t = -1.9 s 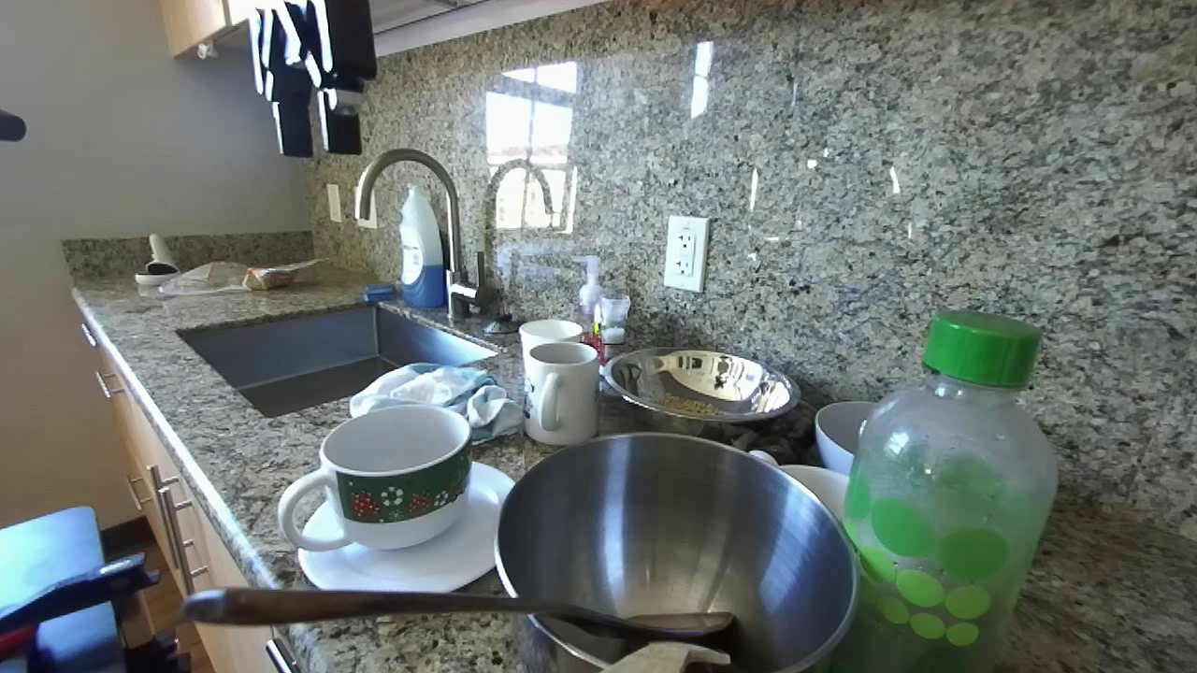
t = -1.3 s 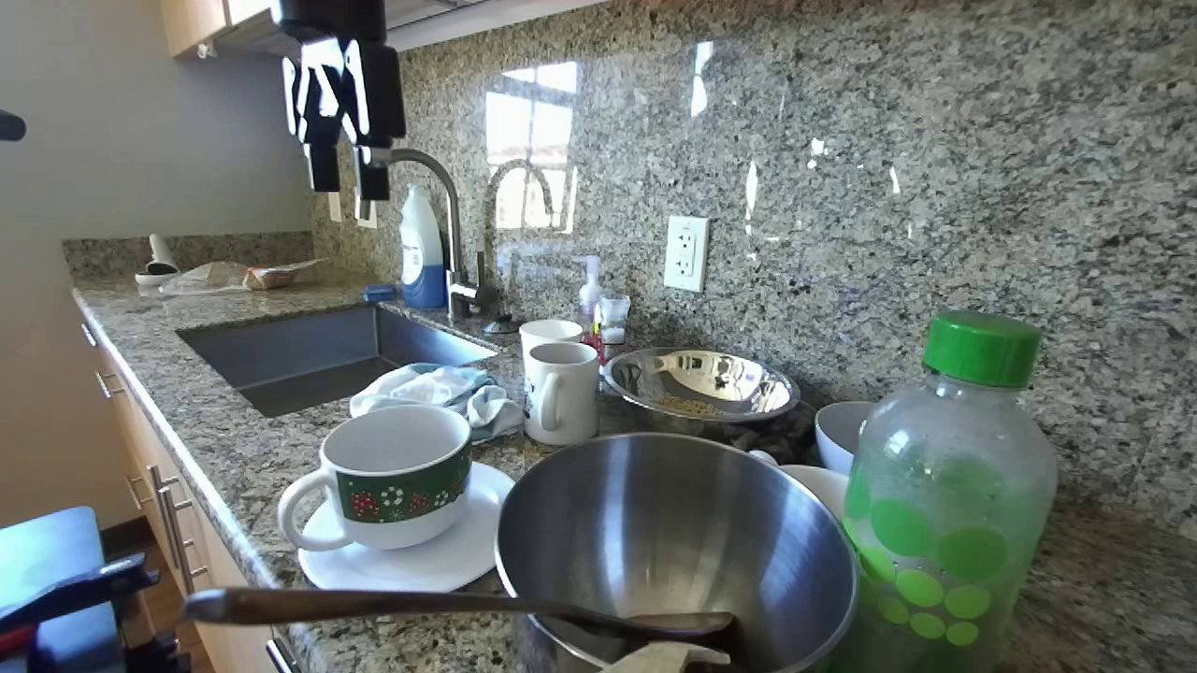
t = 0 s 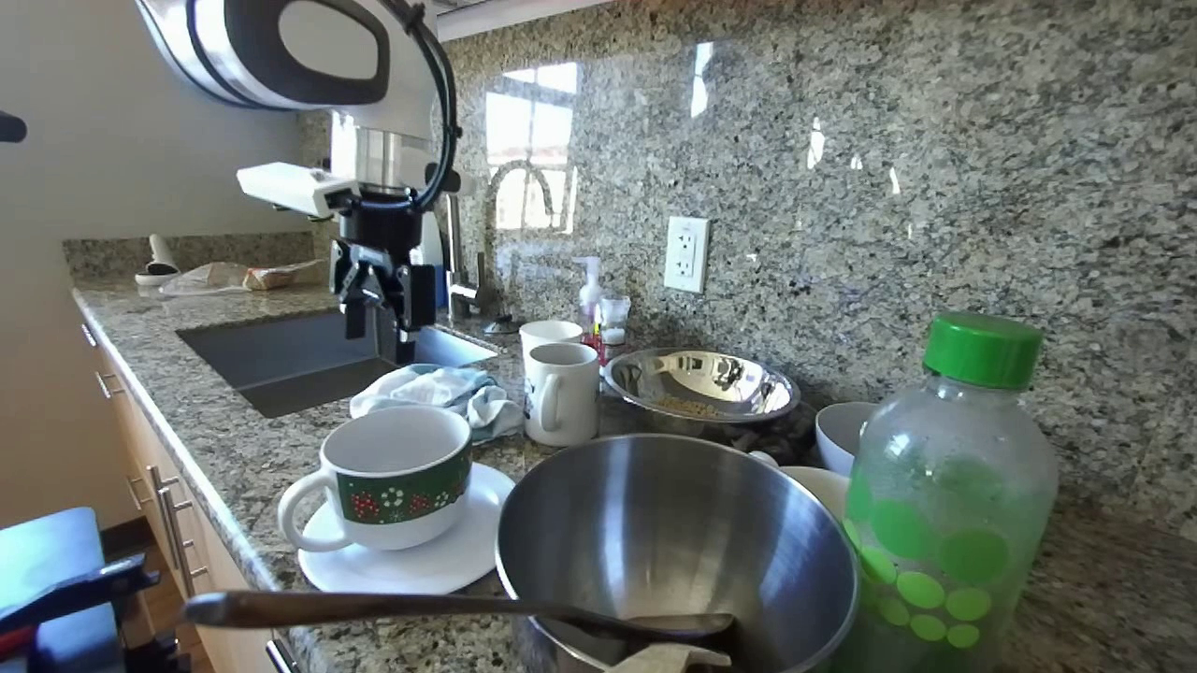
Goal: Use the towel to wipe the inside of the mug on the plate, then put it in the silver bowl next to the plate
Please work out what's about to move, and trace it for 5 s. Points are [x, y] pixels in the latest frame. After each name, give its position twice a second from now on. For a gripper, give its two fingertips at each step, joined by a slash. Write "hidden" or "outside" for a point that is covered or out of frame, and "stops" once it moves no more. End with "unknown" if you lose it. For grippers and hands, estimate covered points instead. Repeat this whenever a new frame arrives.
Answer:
white and blue towel: [438, 402] [438, 402] [438, 402] [437, 402] [433, 400] [424, 384] [412, 355] [407, 332] [406, 324] [358, 370] [315, 440]
gripper: [403, 361]/[357, 337] [423, 394]/[377, 371] [428, 413]/[383, 390] [417, 417]/[394, 405] [408, 402]/[405, 400] [411, 356]/[408, 354] [405, 309]/[402, 308] [407, 262]/[404, 260] [421, 233]/[419, 232] [374, 264]/[373, 263] [319, 395]/[319, 392]

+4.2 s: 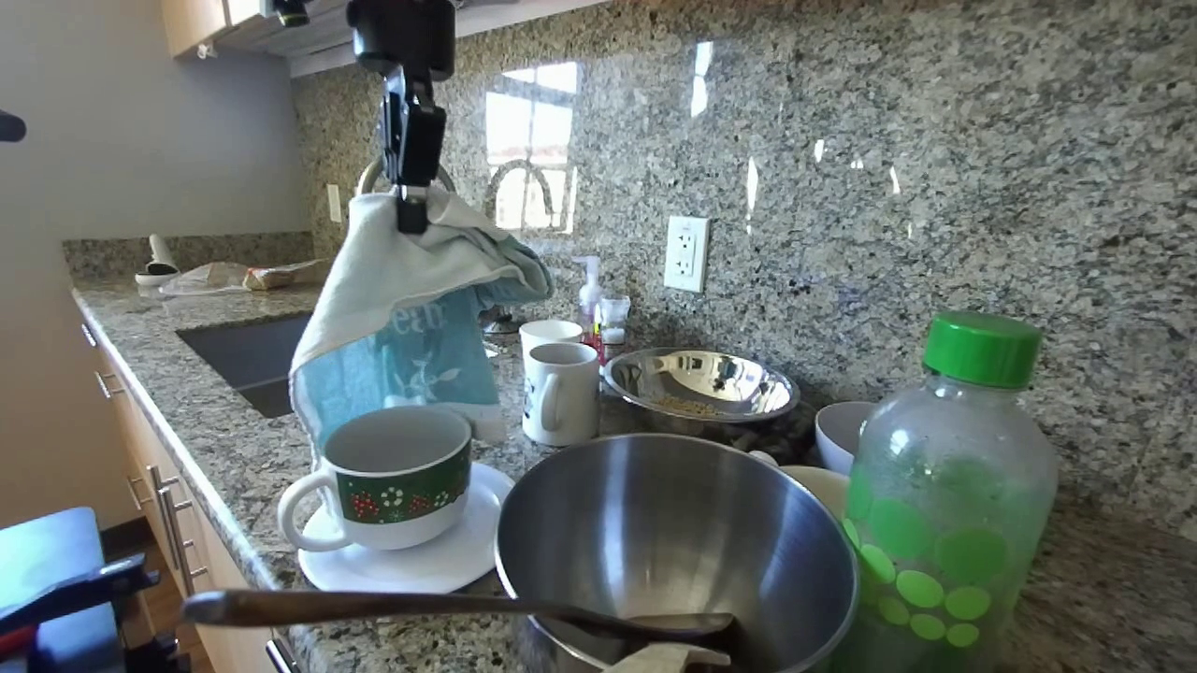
white and blue towel: [406, 323] [329, 401] [309, 458] [313, 458] [328, 458] [359, 445] [370, 438] [356, 443] [345, 459] stops
small white plate: [410, 535] [410, 535] [410, 535] [417, 535] [435, 535] [443, 536] [443, 537] [443, 537] [443, 537] [439, 537] [433, 537]
gripper: [414, 231]/[412, 230] [342, 317]/[342, 316] [319, 418]/[318, 415] [329, 428]/[328, 426] [346, 433]/[345, 430] [375, 417]/[375, 414] [389, 409]/[388, 406] [354, 419]/[354, 416] [335, 448]/[336, 445] [376, 443]/[376, 440] [362, 436]/[362, 433]

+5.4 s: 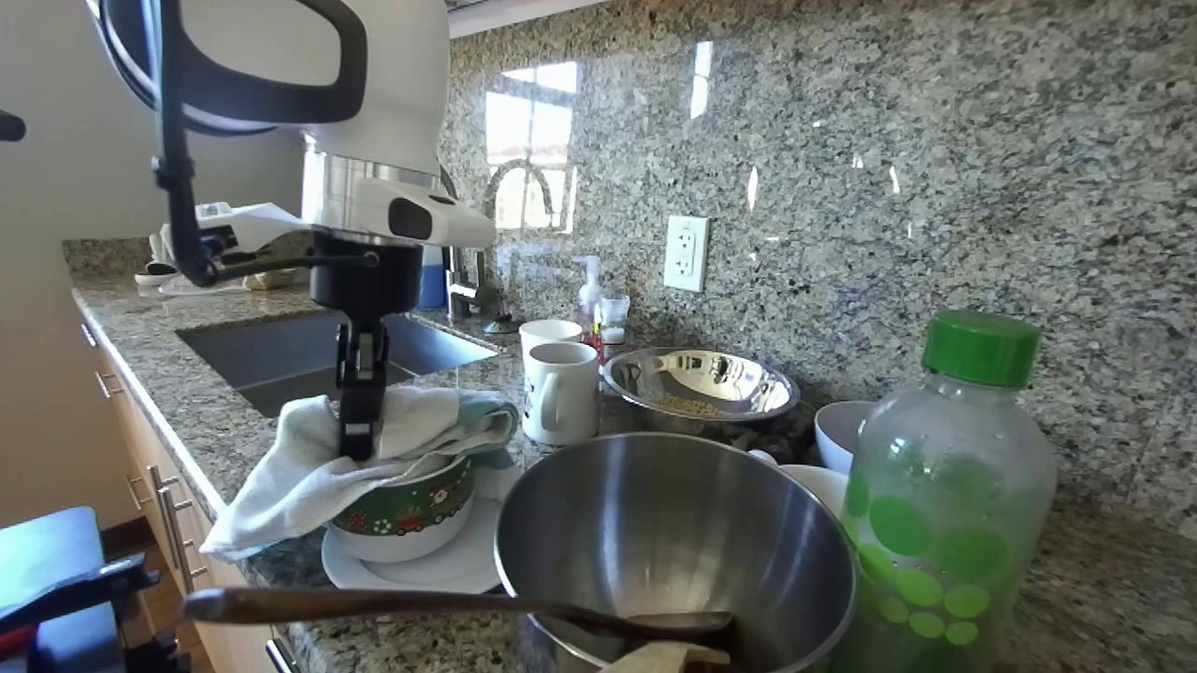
white and blue towel: [352, 458] [358, 459] [356, 455] [360, 462] [368, 462] [371, 463] [372, 464] [375, 463] [386, 454] [400, 442] [426, 410]
green and white floral mug: [391, 492] [392, 492] [388, 490] [389, 490] [389, 490] [390, 488] [391, 484] [392, 471] [400, 473] [409, 474] [415, 470]
small white plate: [428, 537] [428, 537] [427, 535] [426, 535] [426, 535] [426, 535] [426, 535] [427, 534] [433, 529] [440, 523] [443, 518]
gripper: [356, 455]/[356, 451] [378, 445]/[378, 443] [369, 436]/[369, 433] [362, 469]/[362, 467] [394, 474]/[394, 472] [375, 478]/[374, 475] [386, 490]/[385, 487] [377, 491]/[376, 488] [401, 481]/[400, 478] [430, 443]/[428, 441] [463, 376]/[461, 375]

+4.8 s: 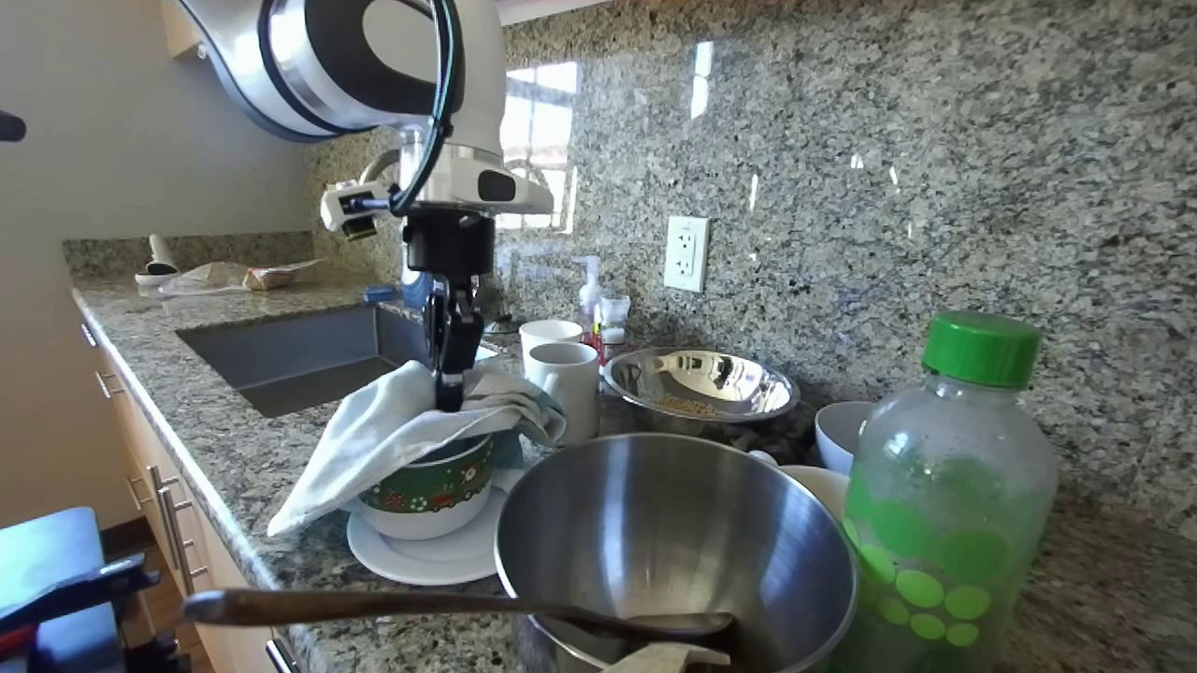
white and blue towel: [413, 430] [445, 381] [506, 334] [570, 308] [605, 315] [603, 345] [595, 365] [640, 355] [710, 354] [734, 447] [717, 508]
gripper: [449, 408]/[447, 407] [480, 326]/[479, 325] [525, 255]/[524, 255] [577, 210]/[577, 211] [609, 223]/[610, 224] [605, 275]/[606, 276] [605, 276]/[606, 276] [617, 269]/[618, 270] [731, 281]/[733, 282] [752, 367]/[755, 366] [724, 421]/[727, 418]

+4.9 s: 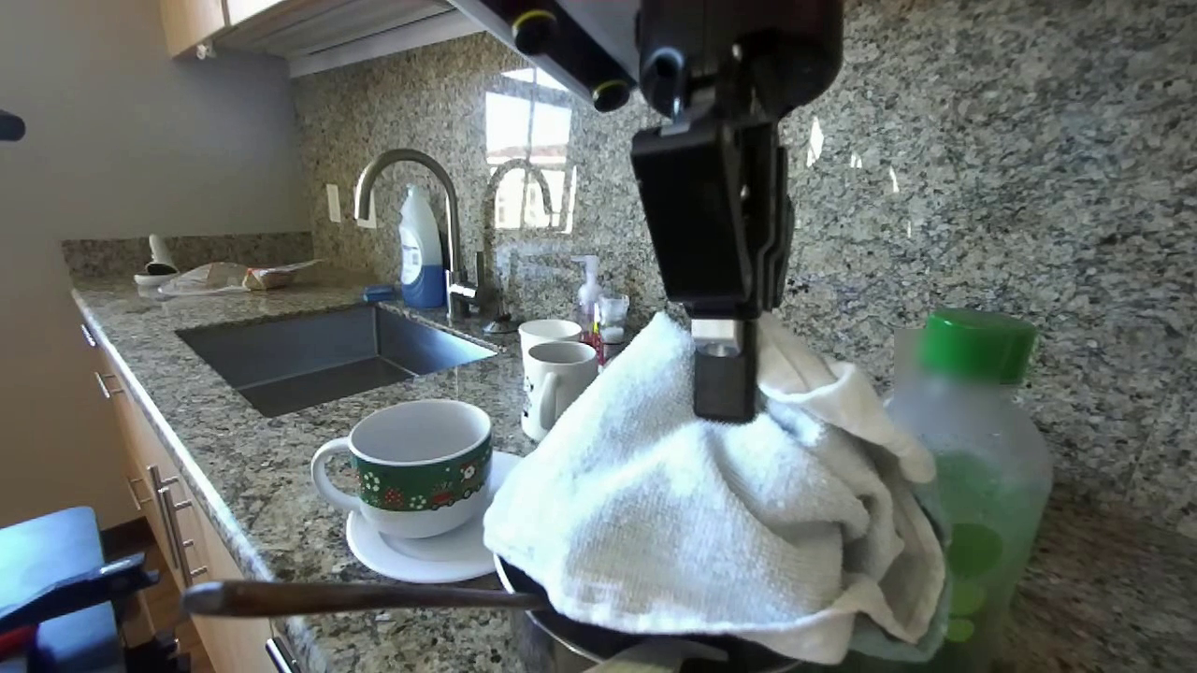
white and blue towel: [720, 505] [700, 530] [689, 552] [687, 558] [688, 553] [722, 533] [666, 550] stops
gripper: [727, 419]/[731, 417] [701, 442]/[706, 438] [688, 533]/[693, 528] [637, 544]/[641, 538] [647, 551]/[678, 508] [795, 433]/[825, 370] [844, 296]/[863, 270] [772, 160]/[778, 178] outside/[605, 58] outside/[593, 71] [594, 183]/[547, 139]

